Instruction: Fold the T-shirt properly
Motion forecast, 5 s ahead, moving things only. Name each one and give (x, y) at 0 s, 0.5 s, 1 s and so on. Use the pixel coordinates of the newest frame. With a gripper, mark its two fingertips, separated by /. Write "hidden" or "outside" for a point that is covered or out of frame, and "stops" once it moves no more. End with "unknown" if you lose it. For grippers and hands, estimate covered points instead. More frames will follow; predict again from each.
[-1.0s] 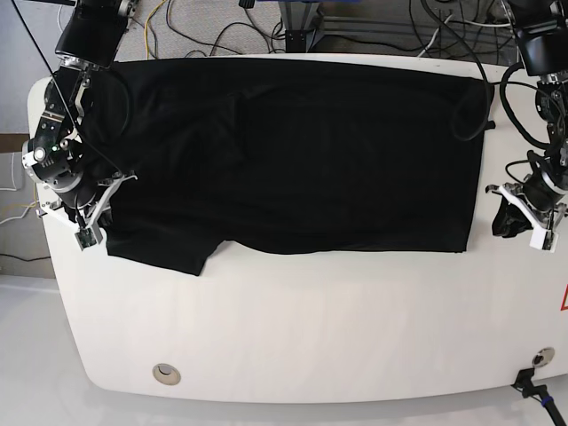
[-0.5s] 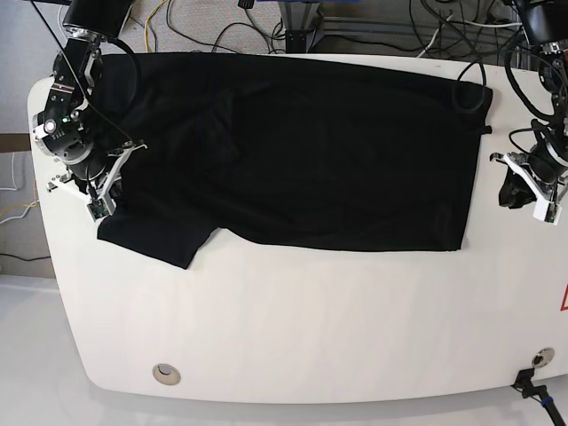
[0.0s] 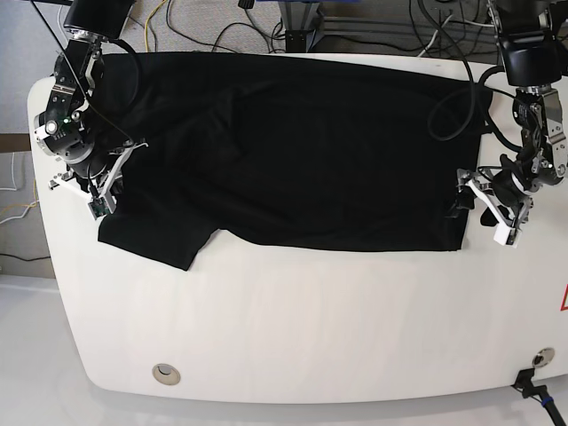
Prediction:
robot's left gripper: (480, 229)/(446, 220) (453, 226)/(419, 214) (452, 224)/(418, 213) (449, 221)/(427, 215) (453, 231)/(446, 229) (451, 228)/(446, 227) (460, 231)/(436, 224) (455, 224)/(431, 217) (443, 221)/(443, 221) (456, 244)/(455, 244) (493, 237)/(493, 237)
robot's right gripper: (120, 196)/(117, 197) (120, 196)/(117, 197) (120, 196)/(118, 197) (126, 194)/(124, 195) (126, 194)/(124, 194) (127, 193)/(124, 194) (127, 193)/(124, 194) (127, 193)/(124, 194) (127, 193)/(124, 194) (120, 209)/(118, 210) (99, 214)/(97, 215)

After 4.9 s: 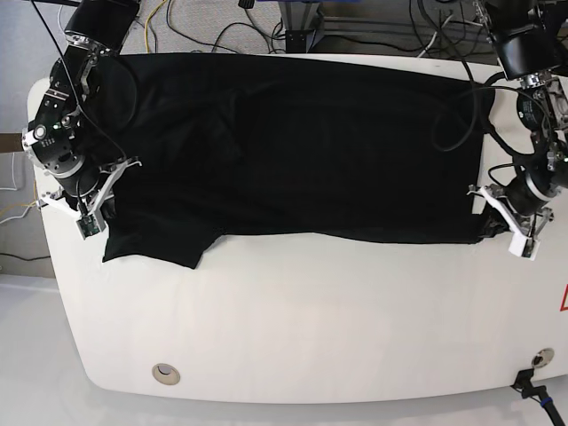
black T-shirt: (274, 150) (274, 129) (273, 128) (271, 127) (271, 127) (271, 127) (274, 125) (276, 123) (276, 122) (276, 122) (279, 134)
robot's left gripper: (478, 239)/(477, 239) (503, 186)/(503, 185) (542, 200)/(503, 179) (512, 223)/(470, 203) (501, 218)/(461, 195) (501, 219)/(461, 197) (482, 219)/(443, 197) (482, 213)/(444, 193) (486, 212)/(447, 192) (433, 187)/(401, 164) (417, 167)/(417, 167)
robot's right gripper: (109, 221)/(106, 221) (91, 183)/(89, 183) (109, 146)/(79, 155) (110, 215)/(81, 218) (144, 208)/(118, 209) (147, 205)/(146, 205) (163, 175)/(162, 176) (189, 102)/(188, 103) (187, 54)/(166, 84) (168, 117)/(167, 118) (165, 127)/(165, 127)

